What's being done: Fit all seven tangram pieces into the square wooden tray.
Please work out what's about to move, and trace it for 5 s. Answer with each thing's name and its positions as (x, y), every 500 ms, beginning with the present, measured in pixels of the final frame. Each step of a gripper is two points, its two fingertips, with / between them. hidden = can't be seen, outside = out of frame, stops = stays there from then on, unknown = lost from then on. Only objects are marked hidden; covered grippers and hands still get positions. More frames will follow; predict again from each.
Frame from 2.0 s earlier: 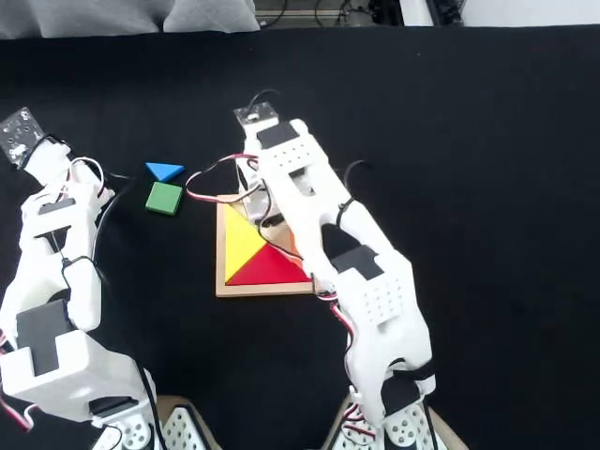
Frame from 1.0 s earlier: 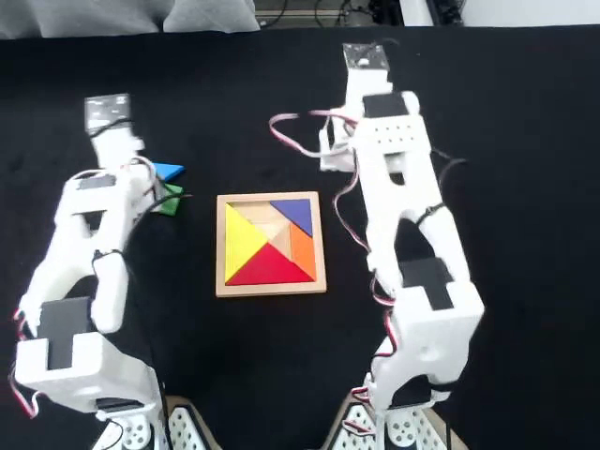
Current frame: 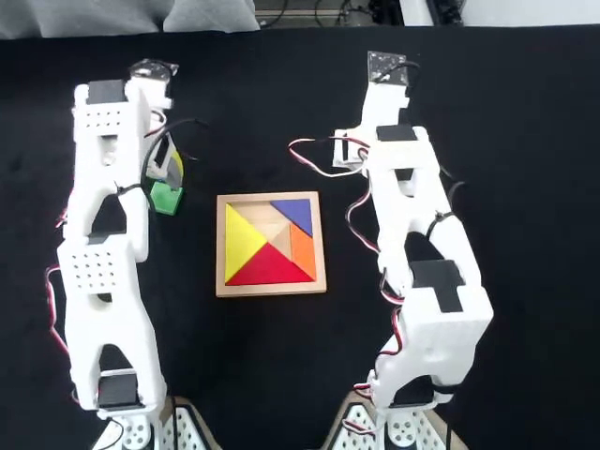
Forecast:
green square piece: (165, 199) (166, 200) (167, 185) (168, 182) (171, 182) (173, 183) (187, 179) (235, 203) (265, 224) (271, 229) (271, 227)
small blue triangle piece: hidden (164, 171) (169, 160) hidden hidden hidden hidden (170, 156) stops
left gripper: (141, 190)/(175, 190) (137, 201)/(172, 205) (140, 191)/(175, 195) (150, 185)/(190, 192) (154, 183)/(191, 191) (158, 182)/(190, 190) (173, 177)/(202, 186) (222, 199)/(249, 212) (253, 217)/(278, 234) (259, 221)/(283, 239) (258, 221)/(281, 238)
right gripper: (371, 174)/(386, 175) (371, 174)/(386, 175) (370, 174)/(385, 175) (369, 174)/(384, 175) (368, 177)/(383, 178) (368, 178)/(383, 179) (380, 174)/(395, 176) (412, 170)/(426, 173) (428, 169)/(442, 172) stops

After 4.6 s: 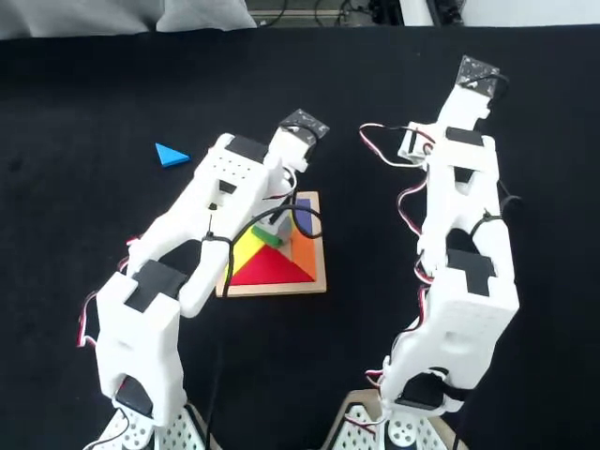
small blue triangle piece: (170, 156) (170, 156) (170, 156) (170, 156) (170, 156) (170, 156) (170, 156) (170, 156) (171, 175) stops
left gripper: (260, 222)/(284, 240) (258, 221)/(280, 238) (255, 220)/(276, 236) (253, 219)/(272, 233) (234, 206)/(252, 217) (203, 173)/(225, 181) (153, 129)/(179, 132) (148, 143)/(171, 142) (134, 171)/(157, 179) (147, 161)/(175, 170) (153, 163)/(182, 172)

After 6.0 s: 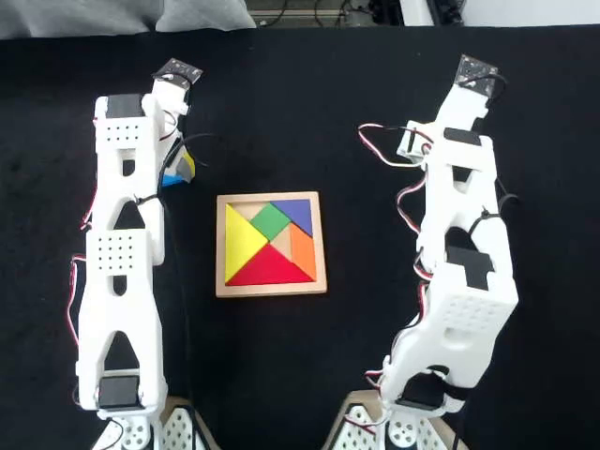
small blue triangle piece: (172, 176) (174, 177) (175, 178) (176, 179) hidden hidden (152, 201) stops
left gripper: (161, 173)/(188, 182) (164, 175)/(188, 184) (166, 177)/(188, 186) (175, 182)/(194, 191) (214, 199)/(227, 210) (236, 208)/(246, 220) (202, 196)/(214, 208) (102, 176)/(123, 180) (111, 205)/(159, 185) (133, 213)/(174, 188) (136, 213)/(172, 188)

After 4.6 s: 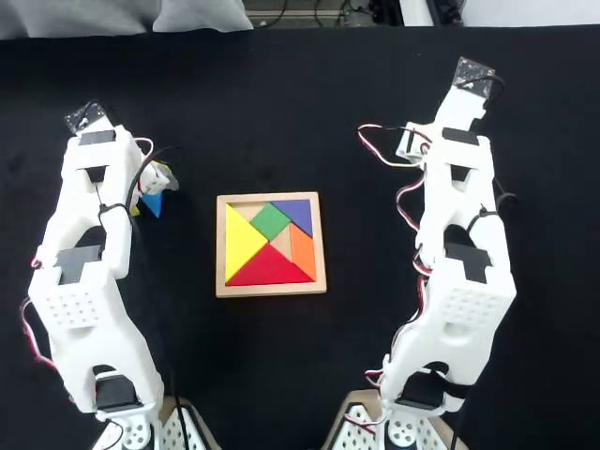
small blue triangle piece: (152, 201) (152, 201) (152, 201) (152, 201) (152, 201) (152, 201) (152, 201) (151, 204) (150, 209) stops
left gripper: (137, 215)/(177, 188) (136, 212)/(170, 188) (136, 211)/(170, 186) (136, 211)/(170, 186) (137, 211)/(171, 186) (138, 211)/(170, 188) (138, 211)/(167, 191) (138, 213)/(171, 195) (138, 215)/(176, 200) (138, 217)/(182, 204) (139, 222)/(184, 212)

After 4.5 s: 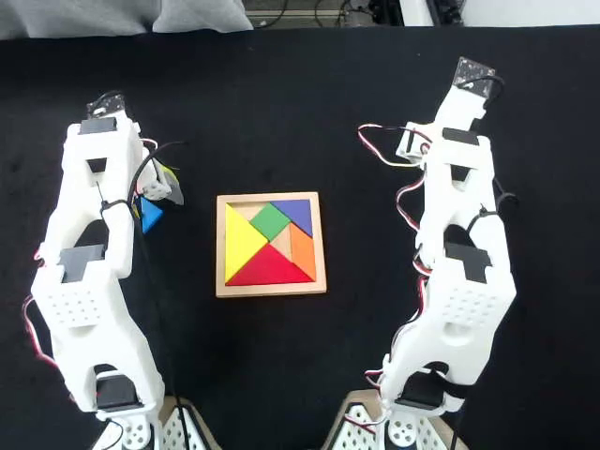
small blue triangle piece: (149, 214) (149, 214) (158, 210) (173, 204) (190, 198) (206, 192) (220, 198) (234, 203) (247, 209) stops
left gripper: (138, 217)/(182, 204) (139, 222)/(184, 212) (145, 216)/(181, 213) (162, 208)/(191, 210) (182, 200)/(205, 207) (201, 191)/(218, 204) (212, 188)/(228, 201) (223, 184)/(238, 198) (234, 180)/(248, 194) (169, 132)/(203, 138) (108, 92)/(161, 90)
right gripper: (428, 170)/(442, 173) (428, 170)/(442, 173) (428, 170)/(442, 173) (428, 170)/(442, 173) (428, 170)/(442, 173) (428, 170)/(442, 173) (431, 170)/(445, 174) (433, 171)/(447, 175) (435, 172)/(449, 175) (431, 168)/(445, 172) (429, 156)/(444, 160)

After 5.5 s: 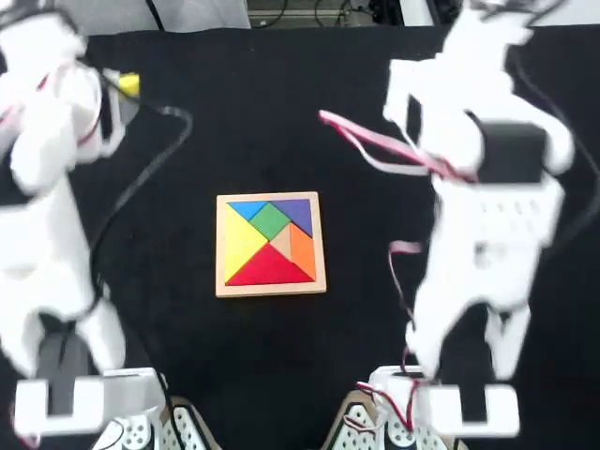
left gripper: (61, 84)/(134, 77) (32, 161)/(104, 157) (40, 228)/(113, 221) (75, 248)/(132, 242) (116, 256)/(154, 251) (157, 264)/(175, 261) (162, 282)/(179, 279) (167, 300)/(182, 297) stops
right gripper: (439, 108)/(456, 111) (457, 131)/(472, 130) (473, 236)/(490, 235) (452, 247)/(467, 246) (421, 235)/(434, 234) (390, 223)/(401, 222) (393, 262)/(405, 261) (397, 300)/(409, 300) stops

